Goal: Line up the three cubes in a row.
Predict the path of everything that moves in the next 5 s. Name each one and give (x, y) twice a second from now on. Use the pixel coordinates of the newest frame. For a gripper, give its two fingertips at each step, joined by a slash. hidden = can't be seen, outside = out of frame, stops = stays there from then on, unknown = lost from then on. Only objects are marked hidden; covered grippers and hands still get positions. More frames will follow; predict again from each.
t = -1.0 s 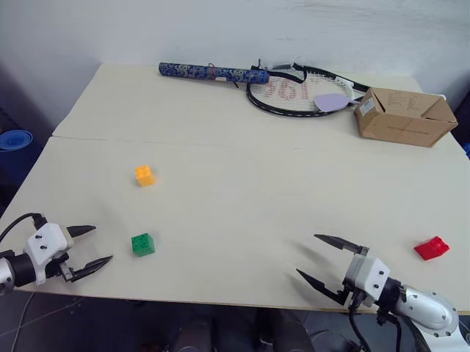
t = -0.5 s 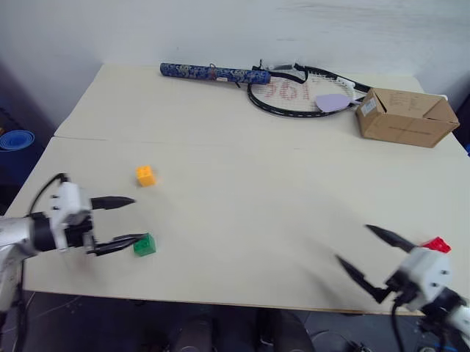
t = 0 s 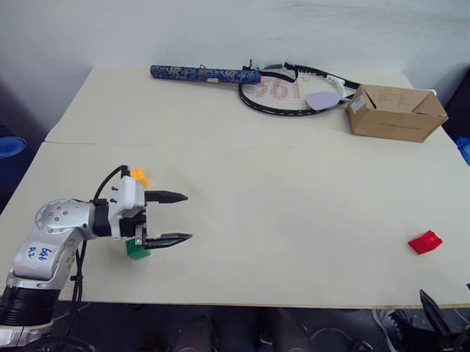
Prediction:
red toy block: (424, 242) (387, 231) (345, 222) (295, 223) (294, 226) (292, 230) (292, 231) (294, 231) (296, 232) (295, 231) (289, 230)
green toy block: (138, 248) (136, 250) (136, 250) (138, 248) (138, 248) (137, 247) (146, 242) (167, 228) (232, 221) (251, 227) (246, 227)
left gripper: (188, 198)/(193, 235) (190, 199)/(195, 236) (190, 201)/(195, 239) (189, 203)/(195, 241) (135, 225)/(148, 256) (81, 247)/(101, 270) (107, 244)/(121, 270) (156, 224)/(166, 244) (233, 213)/(236, 232) (250, 219)/(253, 236) (217, 201)/(218, 230)
right gripper: (467, 284)/(420, 290) (414, 249)/(382, 259) (351, 223)/(336, 237) (283, 213)/(283, 230) (302, 217)/(300, 245) (320, 221)/(317, 259) (325, 219)/(321, 263) (322, 221)/(318, 265) (338, 214)/(329, 256) (343, 219)/(330, 258) (344, 214)/(331, 252)

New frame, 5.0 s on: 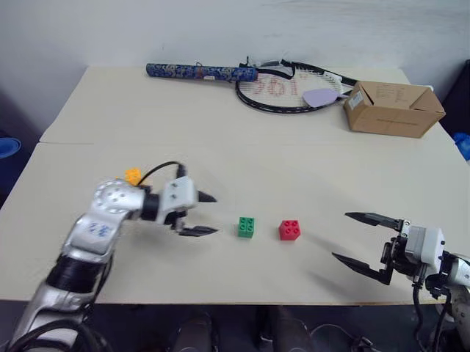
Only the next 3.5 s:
yellow toy block: (134, 177) (138, 177) (138, 177) (140, 176) (137, 175) (151, 159) (194, 222) (201, 220)
left gripper: (217, 201)/(218, 230) (51, 241)/(84, 252) (93, 188)/(126, 188) (123, 167)/(155, 164) (128, 173)/(145, 172) (142, 156)/(158, 161) (196, 212)/(194, 230) (203, 210)/(201, 227)
right gripper: (344, 214)/(331, 252) (327, 193)/(312, 233) (325, 197)/(311, 236) (329, 203)/(314, 241) (328, 204)/(311, 241) (330, 198)/(312, 235) (339, 202)/(321, 239) (339, 211)/(322, 247)

